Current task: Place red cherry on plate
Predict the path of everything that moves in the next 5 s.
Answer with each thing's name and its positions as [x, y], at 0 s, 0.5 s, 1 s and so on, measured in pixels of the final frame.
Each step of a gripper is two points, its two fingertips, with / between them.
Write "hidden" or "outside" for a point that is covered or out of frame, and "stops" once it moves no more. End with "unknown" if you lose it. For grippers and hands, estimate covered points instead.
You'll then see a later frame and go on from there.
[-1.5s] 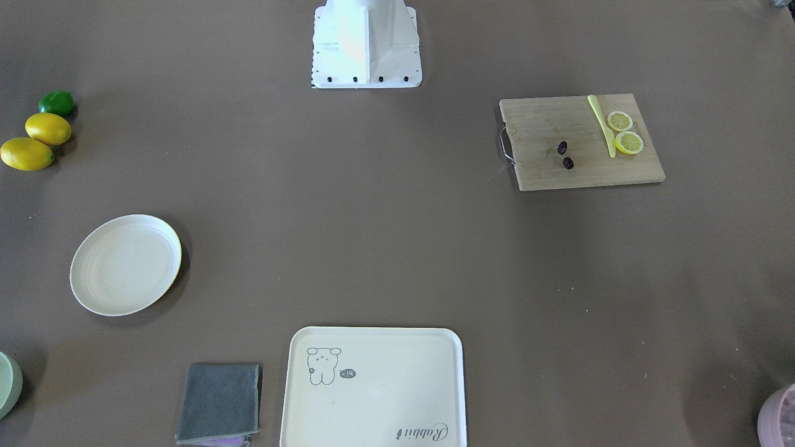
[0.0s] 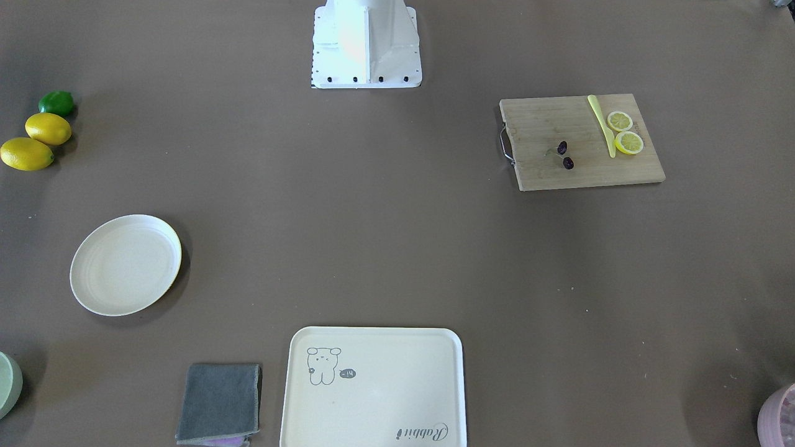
white round plate: [125, 264] [125, 264] [125, 264] [125, 264] [139, 263] [166, 260] [250, 247] [336, 228] [388, 208] stops
robot's left gripper: outside outside outside outside outside outside outside outside outside outside [743, 181]/[700, 167]
robot's right gripper: outside outside [41, 208]/outside [97, 231]/[58, 234] [107, 243]/[88, 243] [112, 249]/[110, 249] [190, 241]/[188, 241] [321, 206]/[319, 206] [348, 194]/[347, 194] [354, 201]/[329, 200] [277, 217]/[230, 218]

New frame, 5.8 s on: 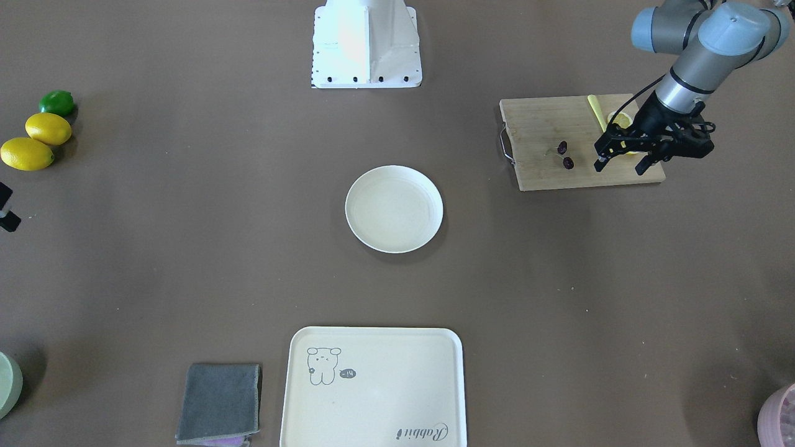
pair of dark red cherries: [564, 155] [564, 155] [563, 155] [553, 157] [543, 158] [524, 162] [443, 190] [409, 213] stops
robot's left gripper: [636, 174]/[598, 170] [602, 166]/[568, 163] [582, 167]/[564, 166] [577, 168]/[562, 166] [570, 165]/[565, 165] [530, 170]/[526, 170] [449, 195]/[445, 195] [426, 205]/[405, 204] [456, 203]/[414, 201] [584, 189]/[533, 190] [782, 172]/[727, 168]
robot's right gripper: [17, 227]/outside outside outside outside outside outside outside outside outside outside outside

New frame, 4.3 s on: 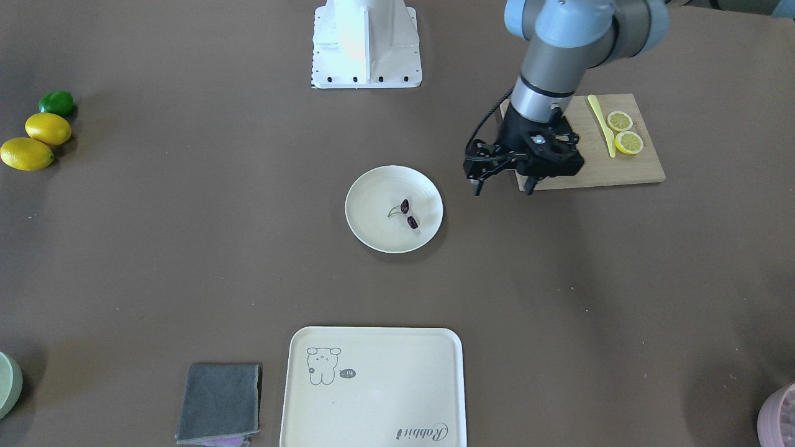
robot's left gripper: [525, 193]/[477, 193] [718, 181]/[663, 179] outside outside outside outside outside outside outside stops

